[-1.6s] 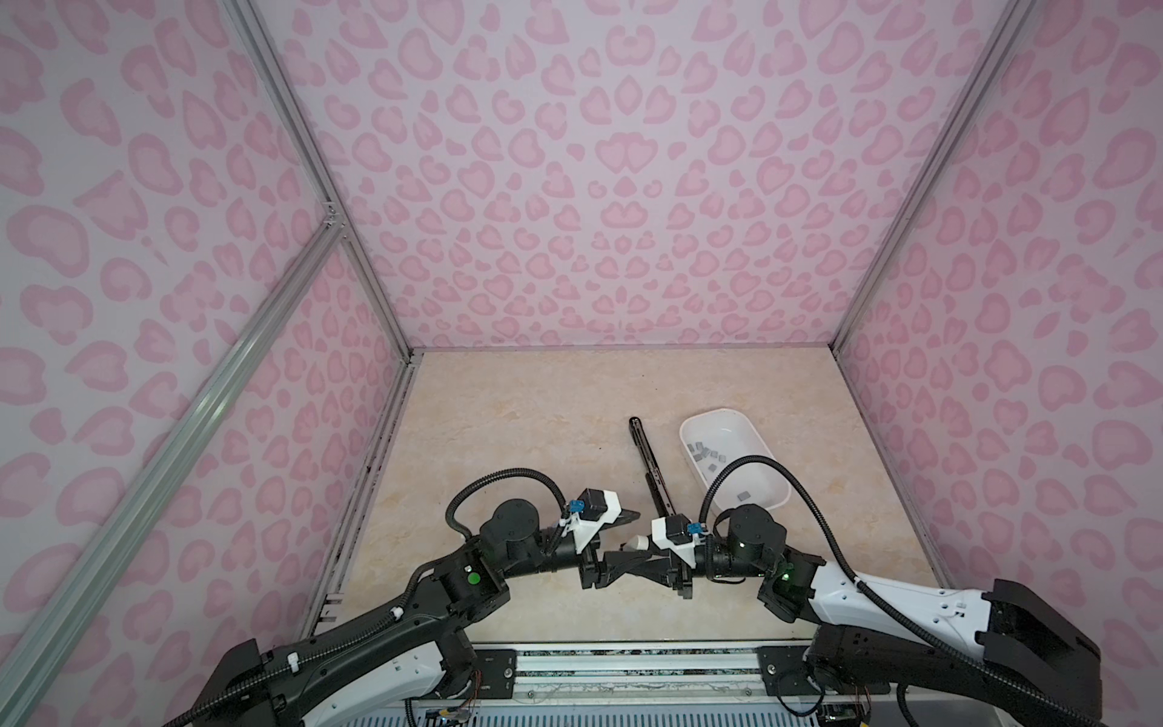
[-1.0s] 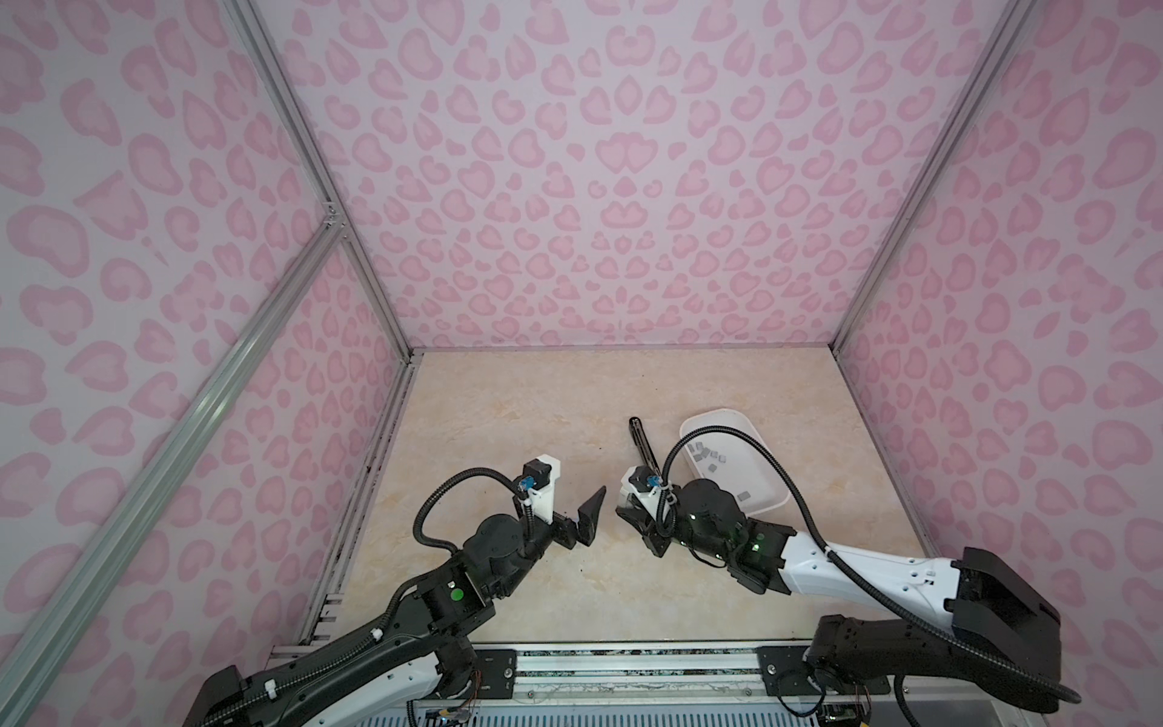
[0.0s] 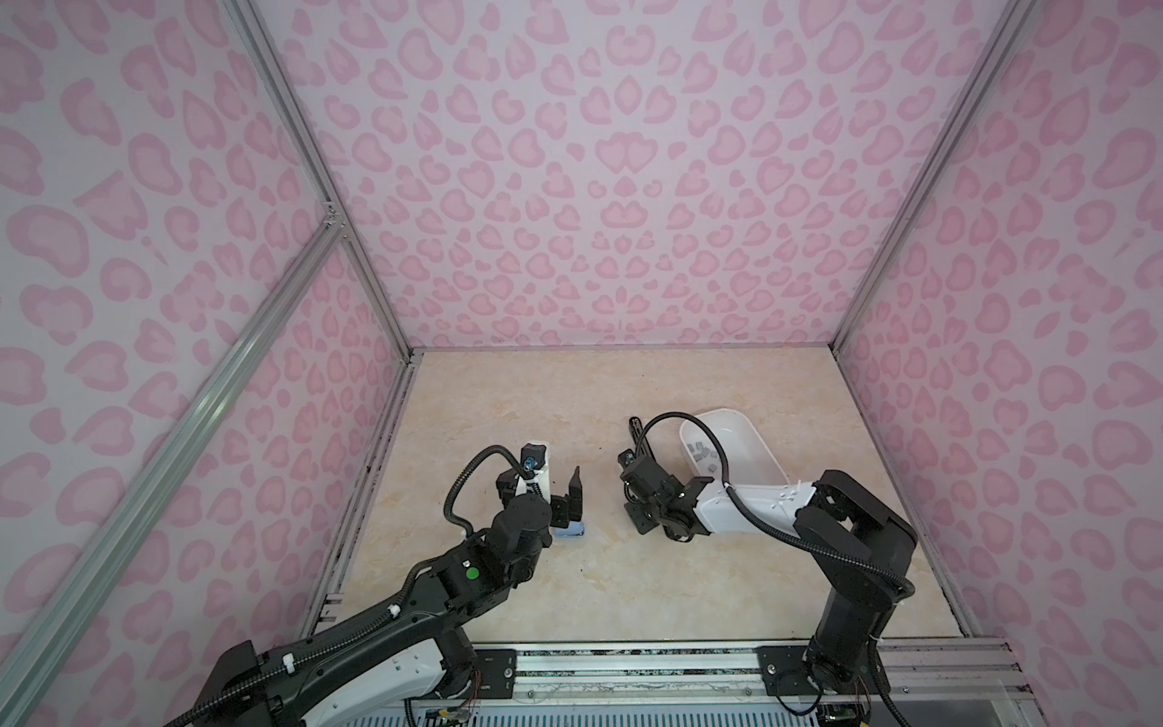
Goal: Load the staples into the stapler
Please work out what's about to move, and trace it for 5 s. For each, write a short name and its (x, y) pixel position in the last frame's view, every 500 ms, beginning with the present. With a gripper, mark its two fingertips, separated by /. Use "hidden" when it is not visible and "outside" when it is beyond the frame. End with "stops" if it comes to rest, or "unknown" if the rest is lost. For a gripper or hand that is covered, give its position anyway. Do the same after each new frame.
robot's left gripper: (529, 462)/(578, 469) (536, 462)/(581, 472) (516, 488)/(563, 501) (558, 496)/(589, 521) (592, 483)/(611, 514) (569, 510)/(571, 548) (571, 513)/(571, 548) (577, 519)/(576, 544) (578, 527)/(578, 541) (575, 520)/(575, 547) (576, 529)/(575, 539)
robot's right gripper: (635, 506)/(643, 501) (633, 514)/(649, 504) (635, 522)/(650, 512) (639, 520)/(655, 510) (648, 505)/(668, 494) (656, 497)/(677, 486) (682, 484)/(708, 477) stops

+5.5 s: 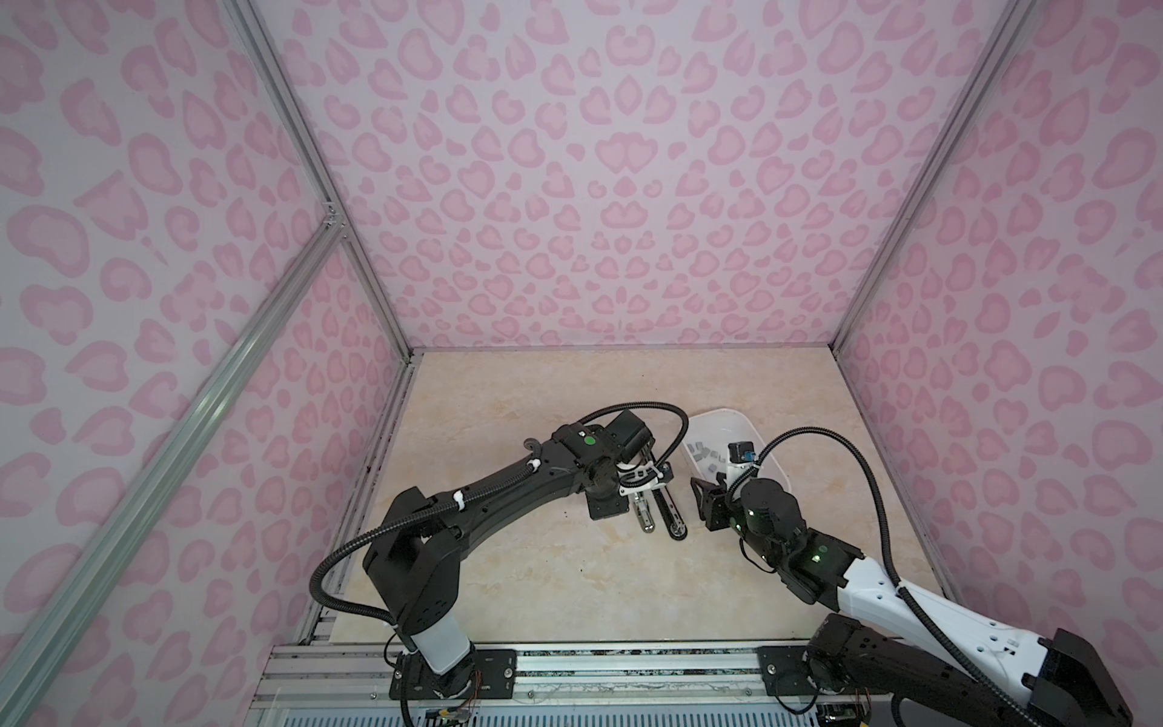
small blue stapler: hidden hidden (638, 516) (634, 516) (627, 514) (617, 513) (613, 514) (615, 524) (616, 534) (620, 539) (629, 523)
robot's left gripper: (610, 493)/(613, 505) (607, 505)/(614, 516) (632, 512)/(638, 524) (631, 509)/(637, 522) (627, 509)/(633, 522) (619, 503)/(626, 516) (620, 502)/(626, 516) (628, 518)/(632, 533) (634, 529)/(636, 545) (637, 539)/(638, 555) (623, 498)/(638, 557)
robot's right gripper: (691, 480)/(715, 476) (695, 479)/(716, 473) (635, 504)/(649, 493) (633, 502)/(644, 494) (636, 499)/(645, 494) (626, 511)/(635, 504) (634, 514)/(651, 499) (648, 542)/(665, 505) (625, 558)/(637, 516) (615, 557)/(619, 539) (619, 538)/(622, 528)

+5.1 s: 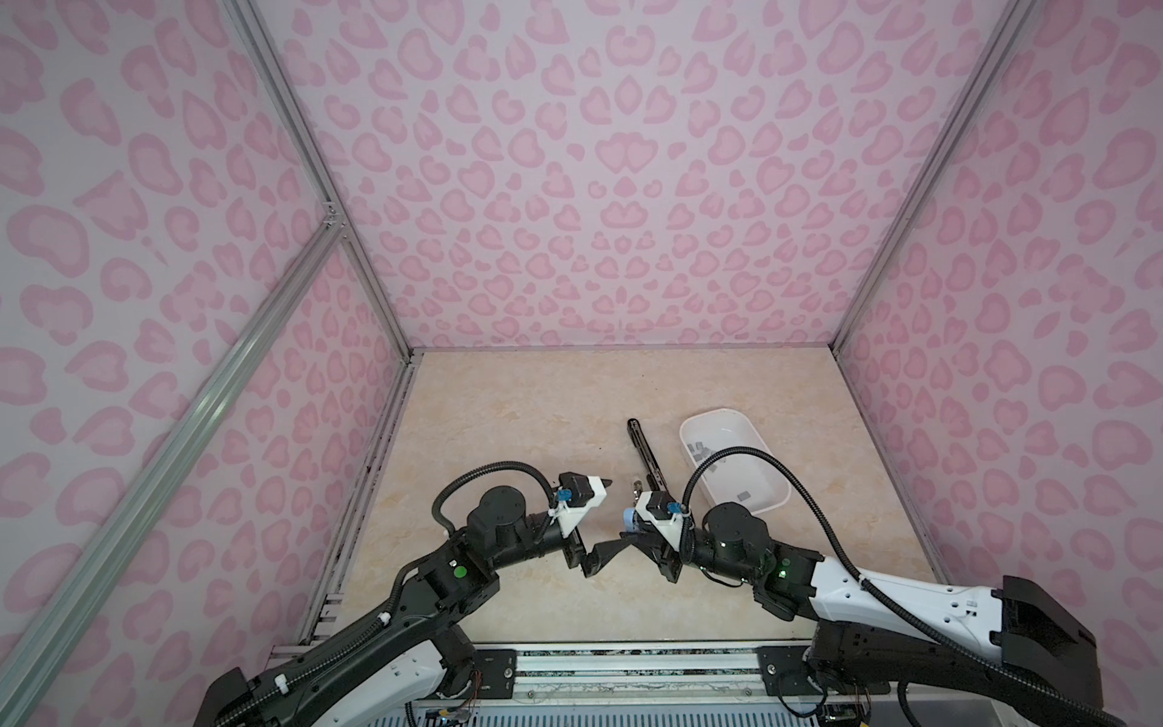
white plastic tray of staples: (732, 460) (732, 460) (732, 460) (732, 460) (732, 460) (732, 460) (730, 472) (727, 485) (725, 494) stops
robot's left gripper: (612, 485)/(635, 539) (518, 466)/(557, 459) (507, 478)/(539, 454) (492, 480)/(524, 450) (504, 481)/(537, 452) (475, 449)/(525, 435) (503, 450)/(554, 459) (492, 449)/(544, 458) (488, 454)/(539, 463) (500, 448)/(552, 458) (495, 448)/(548, 458)
robot's right gripper: (621, 534)/(625, 524) (632, 501)/(639, 498) (611, 517)/(619, 514) (611, 521)/(619, 518) (611, 516)/(630, 509) (665, 478)/(682, 475) (742, 492)/(756, 493) (724, 507)/(735, 507) (707, 533)/(718, 532) (722, 493)/(739, 495) (706, 481)/(722, 482)

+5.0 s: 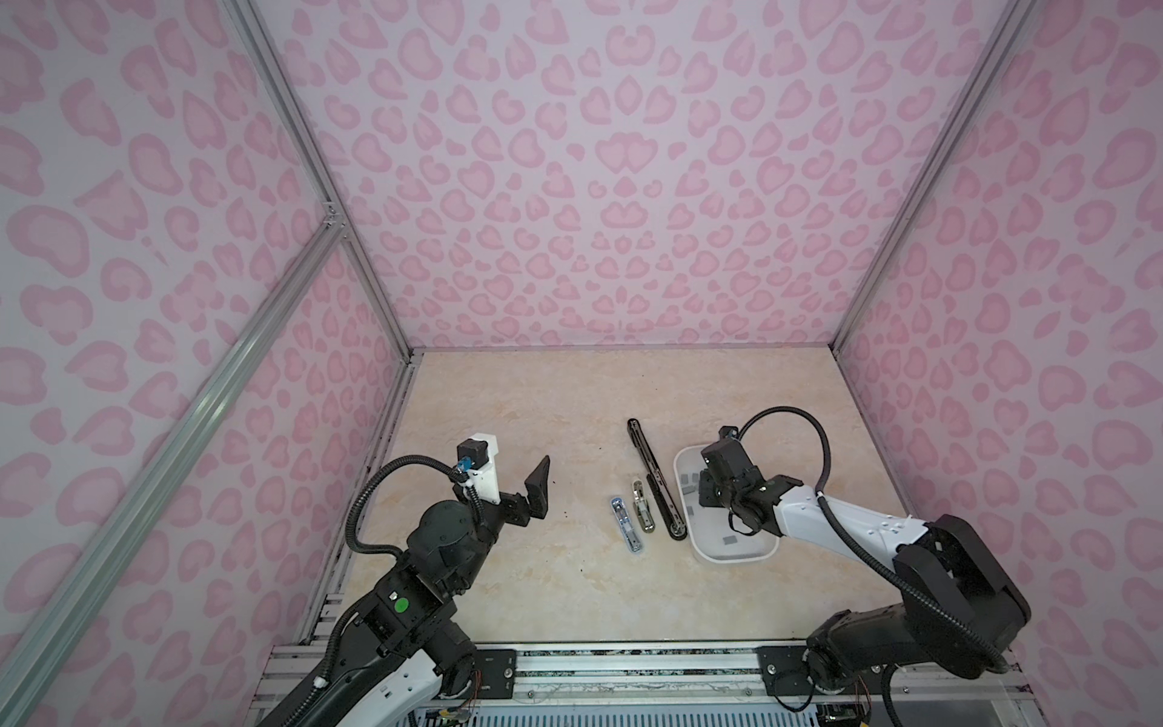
robot's left gripper: (495, 448)/(548, 458) (493, 449)/(546, 456) (491, 449)/(545, 456) (491, 448)/(544, 454) (491, 447)/(545, 454) (491, 447)/(545, 454) (491, 447)/(545, 454) (491, 448)/(544, 455) (503, 451)/(555, 458) (512, 477)/(559, 479) (495, 477)/(544, 476)
robot's right gripper: (706, 481)/(722, 482) (688, 484)/(698, 485) (690, 485)/(700, 485) (690, 482)/(702, 483) (696, 479)/(706, 480) (700, 480)/(709, 481) (699, 477)/(708, 478) (699, 476)/(705, 477) (706, 470)/(710, 471) (701, 472)/(705, 471) (712, 476)/(721, 476)

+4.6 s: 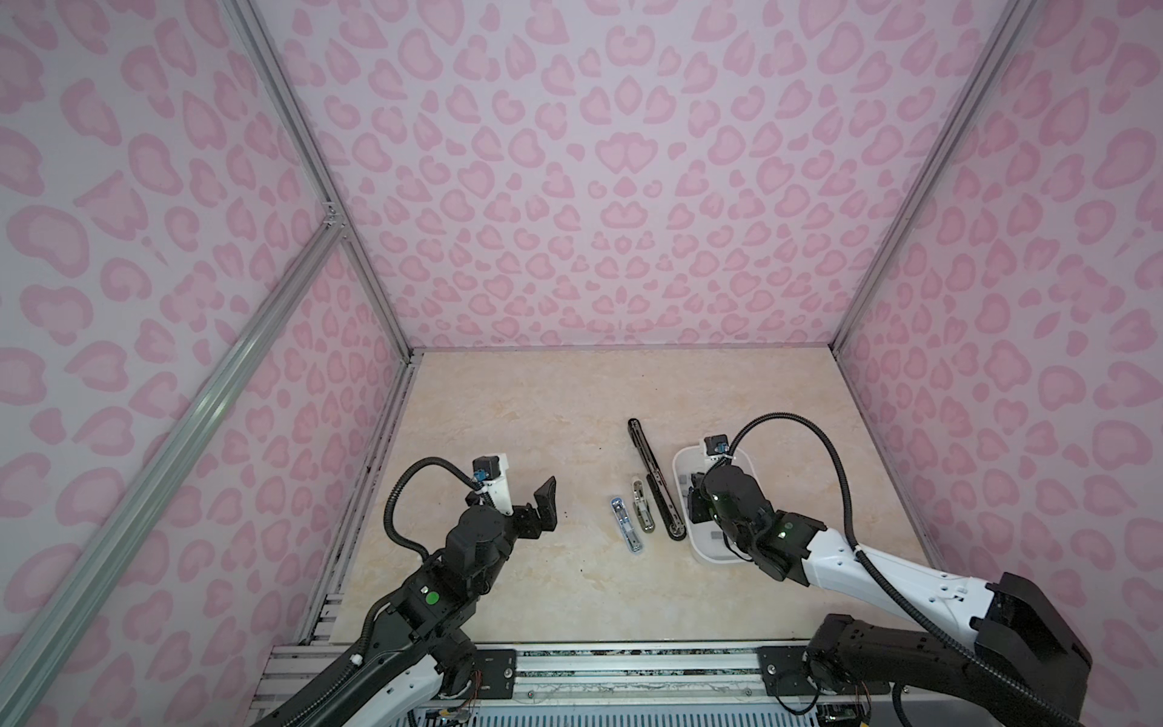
robot's left gripper: (506, 478)/(554, 479) (494, 465)/(544, 463) (516, 414)/(565, 418) (531, 394)/(577, 406) stops
robot's right gripper: (693, 476)/(697, 475) (717, 478)/(726, 478) (714, 481)/(725, 483) (708, 489)/(719, 490) (683, 492)/(696, 490) (682, 491)/(695, 488) (688, 485)/(700, 483) (693, 484)/(711, 482) (693, 480)/(704, 478) (699, 487)/(711, 486) (698, 488)/(711, 487)

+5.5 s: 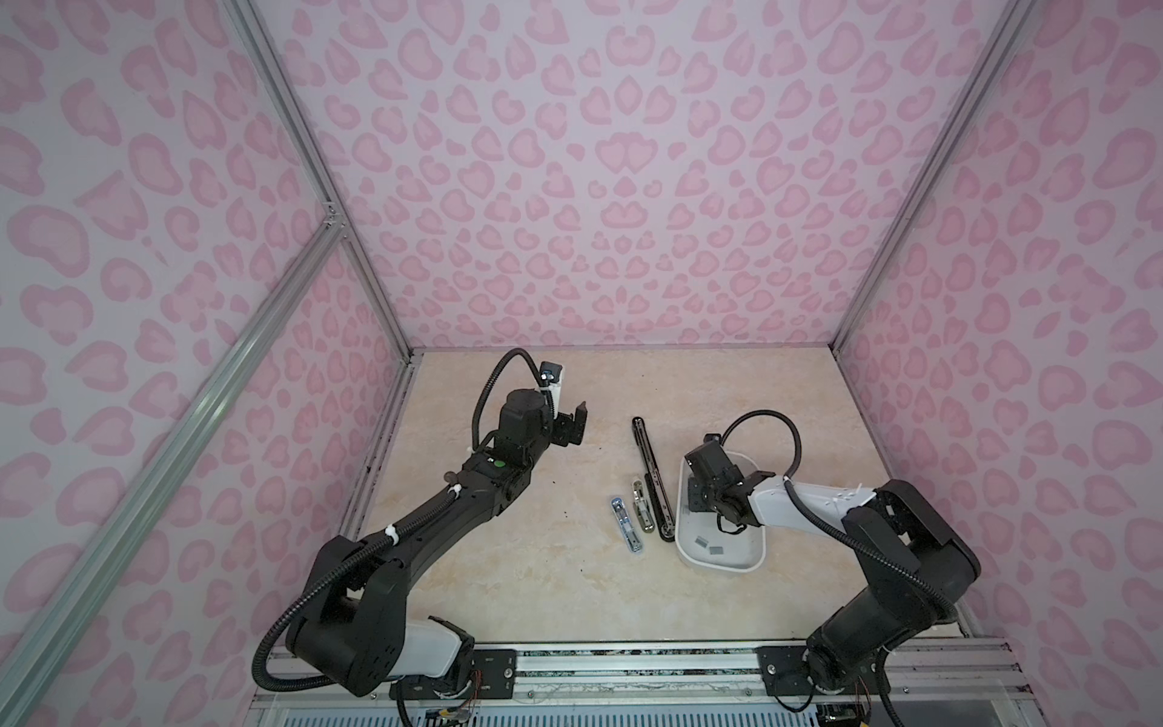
robot's left gripper: (539, 390)/(584, 404) (538, 391)/(584, 404) (541, 378)/(586, 389) (533, 315)/(582, 314) (499, 398)/(548, 393) (474, 488)/(523, 480) (485, 526)/(529, 519) (488, 529)/(532, 521) (488, 528)/(532, 520) (487, 528)/(532, 520) (507, 521)/(549, 521)
robot's right gripper: (701, 491)/(707, 491) (699, 489)/(706, 489) (704, 491)/(709, 491) (713, 471)/(717, 471) (711, 467)/(715, 467) (712, 471)/(716, 471) (667, 488)/(671, 487) (652, 502)/(656, 501) (669, 509)/(673, 508) (683, 510)/(687, 509) (660, 506)/(664, 504)

